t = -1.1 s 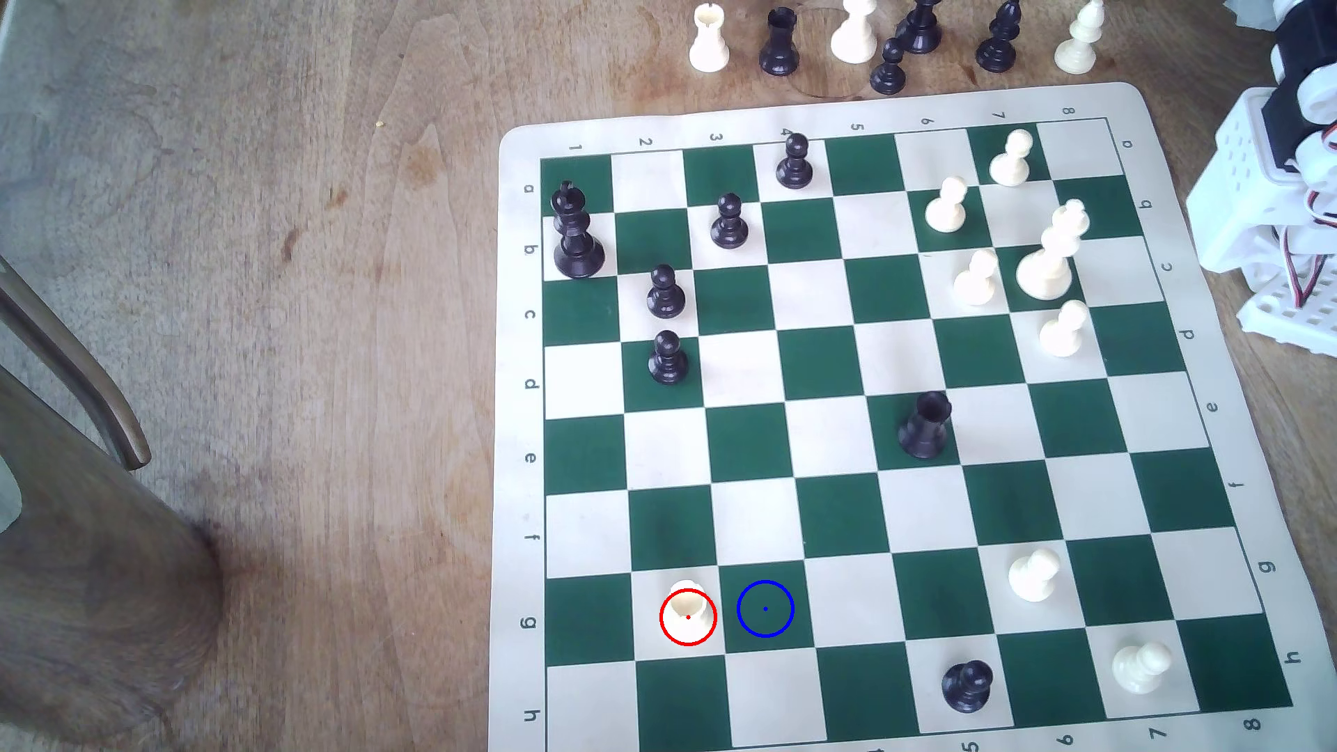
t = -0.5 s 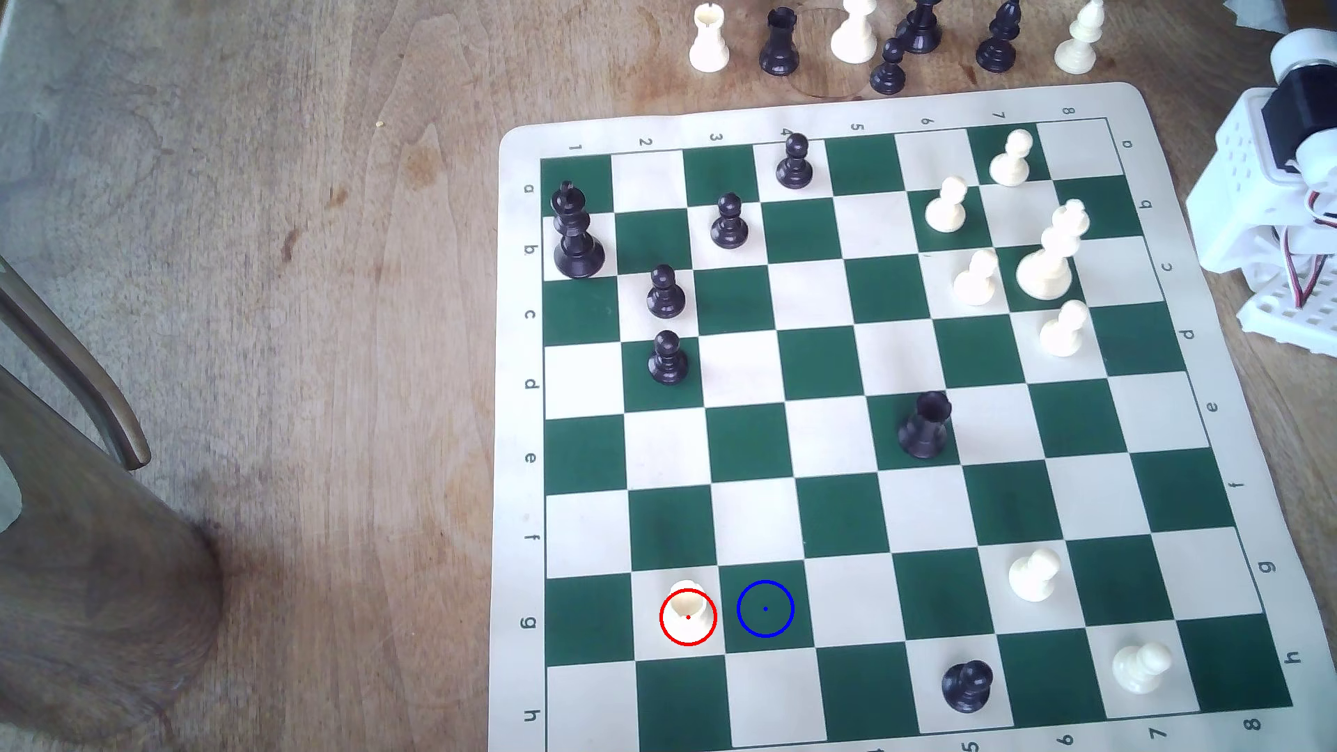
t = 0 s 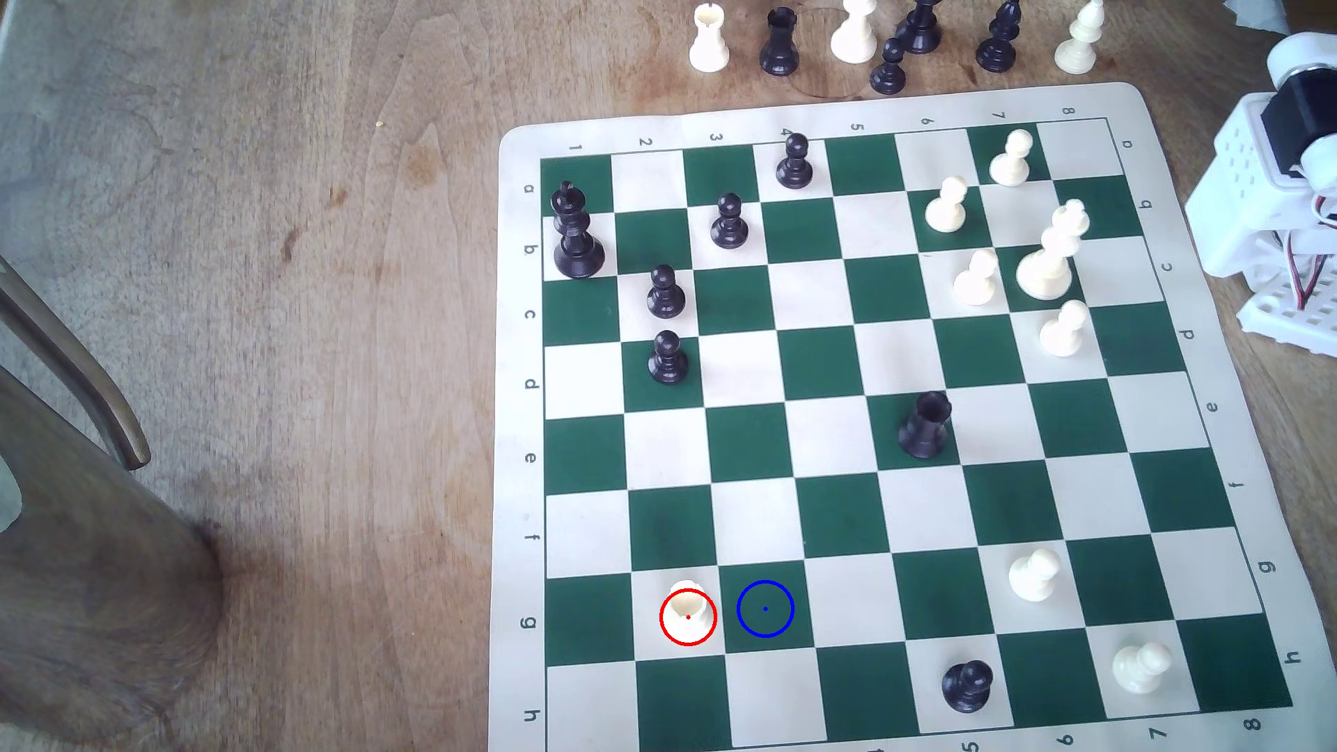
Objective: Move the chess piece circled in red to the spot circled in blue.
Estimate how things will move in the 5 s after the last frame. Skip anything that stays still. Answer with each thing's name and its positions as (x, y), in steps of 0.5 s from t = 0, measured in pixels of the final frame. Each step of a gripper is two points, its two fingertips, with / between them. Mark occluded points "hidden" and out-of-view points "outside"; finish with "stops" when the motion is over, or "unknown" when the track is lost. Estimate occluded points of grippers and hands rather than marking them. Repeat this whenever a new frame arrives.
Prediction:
gripper: outside outside outside (818, 196)/(824, 204) (774, 451)/(774, 452) (664, 524)/(667, 549) (692, 566)/(704, 623) (669, 585)/(682, 645) (669, 593)/(681, 653) (669, 596)/(681, 653) (668, 596)/(673, 620)

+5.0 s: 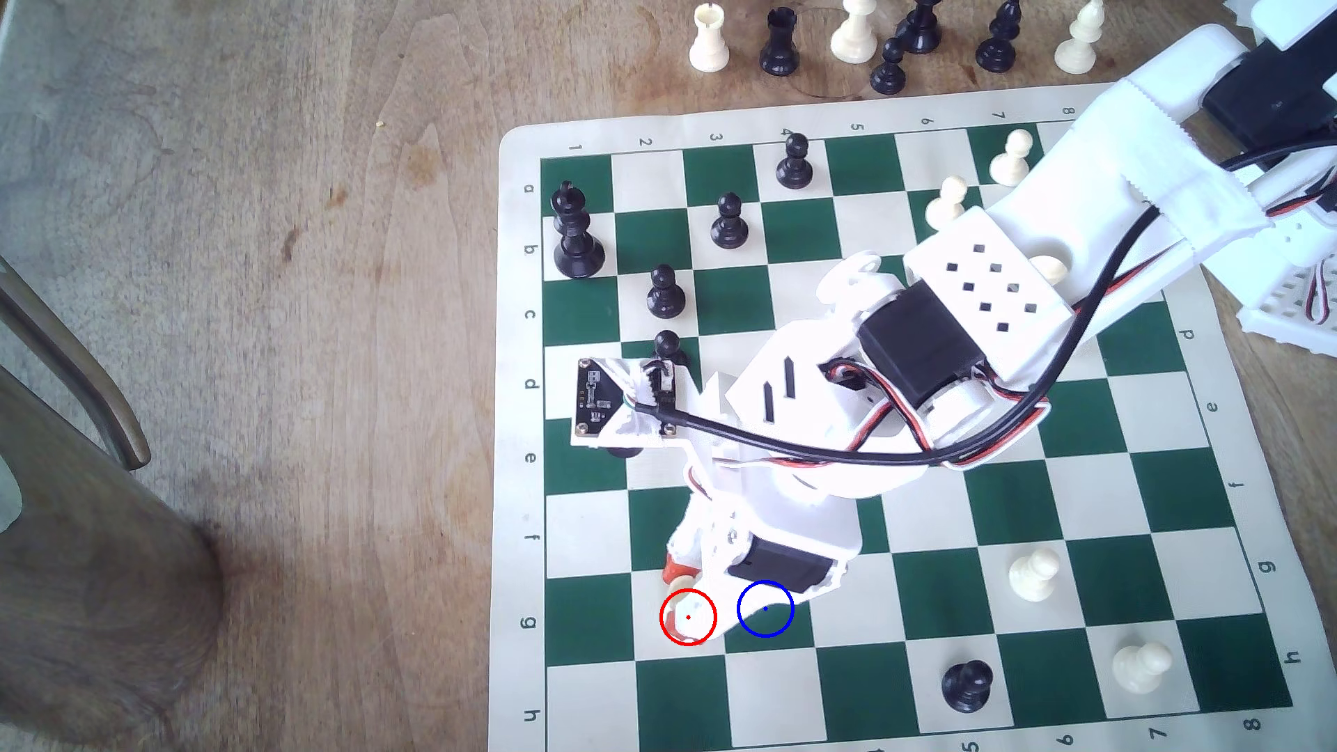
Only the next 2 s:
white rook: (685, 608) (687, 612) (679, 581) (729, 557) (753, 568)
gripper: (668, 596)/(673, 620) (673, 605)/(678, 625) (657, 573)/(662, 593) (737, 538)/(743, 558) (731, 557)/(737, 577)

